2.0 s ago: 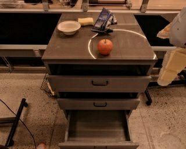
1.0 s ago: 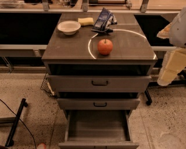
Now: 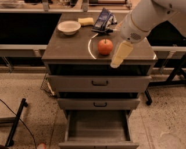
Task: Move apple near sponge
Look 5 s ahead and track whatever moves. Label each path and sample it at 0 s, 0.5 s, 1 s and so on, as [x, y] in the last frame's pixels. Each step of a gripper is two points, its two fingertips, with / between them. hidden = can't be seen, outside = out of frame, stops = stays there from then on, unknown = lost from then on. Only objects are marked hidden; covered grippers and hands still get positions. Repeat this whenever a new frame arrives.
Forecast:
robot gripper: [114, 66]/[116, 28] [110, 62]/[115, 25] [102, 53]/[114, 20] [97, 53]/[111, 25] [94, 54]/[110, 29] [94, 54]/[109, 33] [96, 51]/[105, 38] [96, 50]/[104, 38] stops

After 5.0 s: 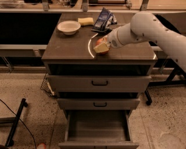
red apple: [103, 46] [101, 44] [91, 30] [82, 18] [79, 16] [76, 14] [77, 10] [77, 9] [80, 7] [84, 5] [88, 4]
robot gripper: [94, 50]/[103, 38] [93, 48]/[101, 36] [84, 35]/[91, 22] [75, 23]/[82, 10] [71, 21]/[78, 9] [68, 19]/[76, 6] [69, 14]/[77, 3] [69, 13]/[77, 2] [72, 10]/[82, 1] [77, 7]/[87, 0] [81, 5]/[92, 0]

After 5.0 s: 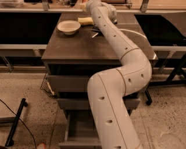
red apple: [88, 4] [87, 5] [87, 5] [88, 7] [90, 10] [88, 11] [88, 12] [86, 12] stops
robot gripper: [81, 5]/[92, 0] [79, 6]/[91, 0] [79, 7]/[90, 0] [81, 9]/[92, 2] [83, 12]/[95, 4] [81, 13]/[93, 6] [80, 13]/[92, 6] [79, 14]/[90, 6] [78, 14]/[90, 7] [78, 14]/[90, 7] [76, 15]/[91, 6]

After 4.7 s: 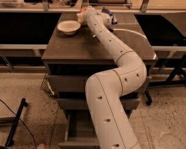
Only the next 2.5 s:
robot gripper: [78, 15]/[90, 7] [76, 15]/[92, 5] [74, 16]/[95, 3] [74, 14]/[98, 1] [78, 8]/[102, 1] [82, 2]/[105, 0]

